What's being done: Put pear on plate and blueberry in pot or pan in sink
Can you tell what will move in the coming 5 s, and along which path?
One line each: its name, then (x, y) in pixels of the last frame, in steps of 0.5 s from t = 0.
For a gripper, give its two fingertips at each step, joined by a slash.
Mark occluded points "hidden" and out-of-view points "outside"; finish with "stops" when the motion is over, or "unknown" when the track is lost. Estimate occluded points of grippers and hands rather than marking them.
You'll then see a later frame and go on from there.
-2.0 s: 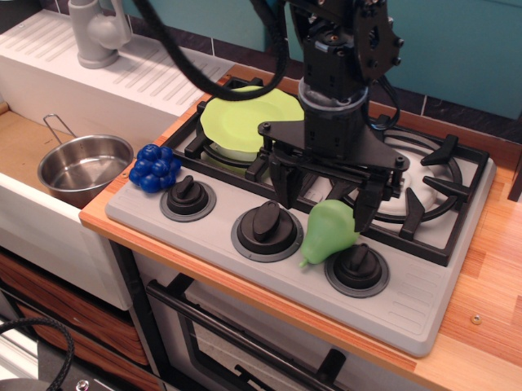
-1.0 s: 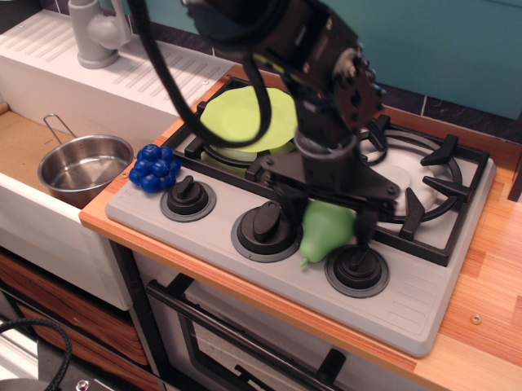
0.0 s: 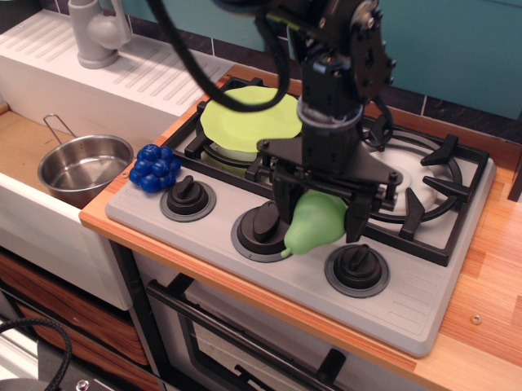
green pear: (316, 221) (320, 184) (319, 138) (285, 100) (263, 81) (249, 83) (246, 93) (263, 93) (268, 93) stops
black robot gripper: (288, 222)/(352, 240) (292, 187)/(356, 206) (294, 138)/(352, 156) (266, 101)/(316, 120) (247, 83)/(292, 99) (233, 84)/(278, 99) (229, 88)/(277, 103) (239, 82)/(288, 98) (237, 72)/(290, 88) (243, 68)/(299, 87) (245, 68)/(301, 86)

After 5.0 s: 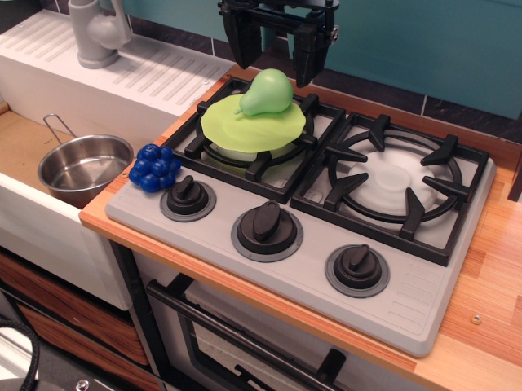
blue toy blueberry cluster: (155, 168) (155, 168) (155, 168) (155, 168) (155, 168) (155, 168) (155, 168) (155, 168) (155, 168) (145, 164) (135, 160)
black robot gripper: (245, 68)/(301, 86) (237, 81)/(290, 103) (206, 100)/(259, 124) (169, 119)/(224, 145) (148, 139)/(204, 165) (146, 137)/(196, 163) (139, 129)/(188, 155) (140, 132)/(188, 158) (145, 150)/(190, 175) (133, 154)/(171, 175) (120, 157)/(153, 175)

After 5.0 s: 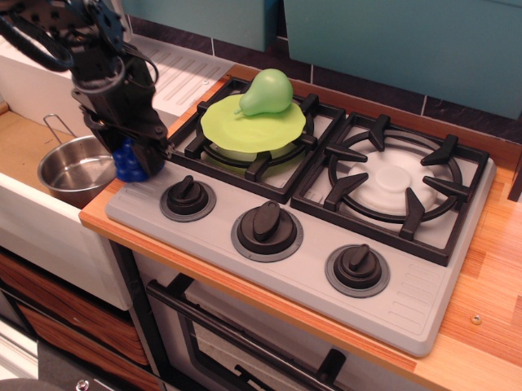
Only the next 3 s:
blue toy blueberry cluster: (135, 160) (137, 159) (133, 139) (115, 120) (92, 104) (87, 132) (82, 160)
black robot gripper: (120, 157)/(153, 175) (121, 152)/(148, 168) (117, 132)/(144, 148) (97, 112)/(123, 129) (75, 97)/(99, 113) (75, 98)/(105, 119) (75, 99)/(110, 125)

